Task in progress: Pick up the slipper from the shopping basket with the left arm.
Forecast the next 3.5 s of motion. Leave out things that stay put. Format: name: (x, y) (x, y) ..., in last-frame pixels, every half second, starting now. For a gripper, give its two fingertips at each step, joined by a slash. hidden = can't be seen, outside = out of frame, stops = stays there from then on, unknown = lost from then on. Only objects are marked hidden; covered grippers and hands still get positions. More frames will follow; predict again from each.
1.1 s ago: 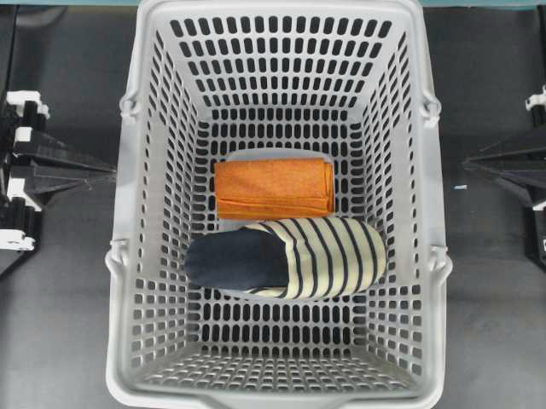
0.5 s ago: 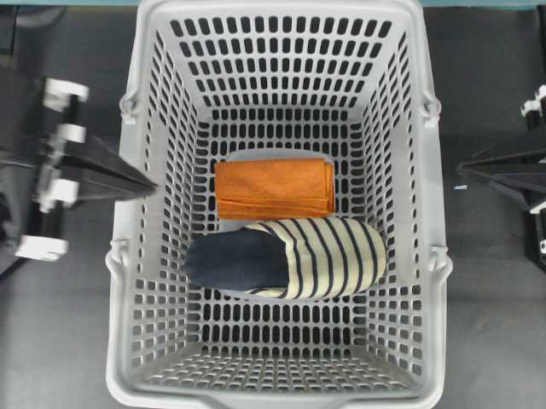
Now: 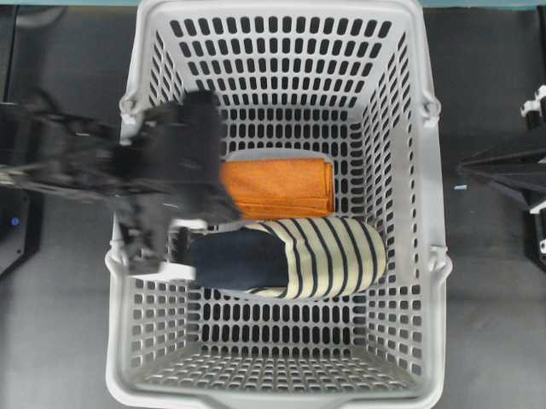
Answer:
striped slipper with navy insole: (286, 258) (286, 258) (285, 258) (281, 261) (287, 265) (283, 246) (272, 240) (274, 241)
robot's left gripper: (252, 212)/(251, 219) (311, 206)/(306, 279) (319, 232)/(317, 297) (309, 244)/(308, 281) (330, 251)/(330, 260) (328, 212)/(327, 223) (323, 223)/(322, 234) (326, 223)/(325, 234)
robot's right gripper: (480, 177)/(479, 164) (481, 179)/(479, 166) (482, 187)/(480, 175) (479, 190)/(478, 177) (481, 190)/(480, 177) (487, 188)/(486, 175) stops

